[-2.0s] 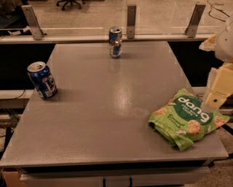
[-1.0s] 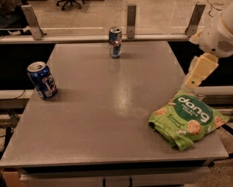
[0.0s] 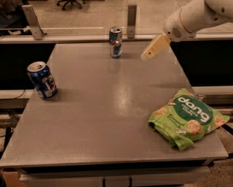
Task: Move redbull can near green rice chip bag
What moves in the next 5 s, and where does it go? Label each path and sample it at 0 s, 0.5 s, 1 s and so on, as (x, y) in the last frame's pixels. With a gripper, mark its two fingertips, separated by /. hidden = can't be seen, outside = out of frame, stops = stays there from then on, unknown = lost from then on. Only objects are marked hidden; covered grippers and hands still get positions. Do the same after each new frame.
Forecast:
red bull can: (115, 42) (115, 42) (115, 42) (115, 42) (115, 42) (115, 42) (115, 42) (116, 39) (115, 38) (114, 36) (116, 37)
robot gripper: (143, 58)/(164, 26) (139, 58)/(159, 28) (127, 59)/(146, 31) (117, 61)/(135, 36) (112, 59)/(128, 37) (108, 55)/(119, 38) (106, 47)/(111, 40) (107, 43)/(111, 37) (106, 41)/(111, 35) (106, 40)/(110, 34) (107, 41)/(112, 34)

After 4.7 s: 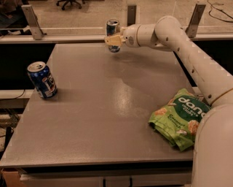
red bull can: (114, 35) (117, 37) (127, 41) (140, 45) (153, 49) (163, 59) (169, 69) (172, 76) (173, 77) stops
robot gripper: (106, 40)/(110, 33) (108, 42)/(113, 35) (117, 46)/(123, 38) (129, 51)/(135, 42) (141, 55)/(147, 45) (151, 65)/(157, 55) (157, 74)/(163, 64) (159, 80)/(166, 71) (160, 82)/(167, 72) (161, 85)/(173, 70) (165, 90)/(187, 61)

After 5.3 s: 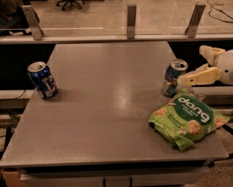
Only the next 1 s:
robot gripper: (179, 81)/(201, 50) (193, 58)/(213, 25) (195, 33)/(217, 1)

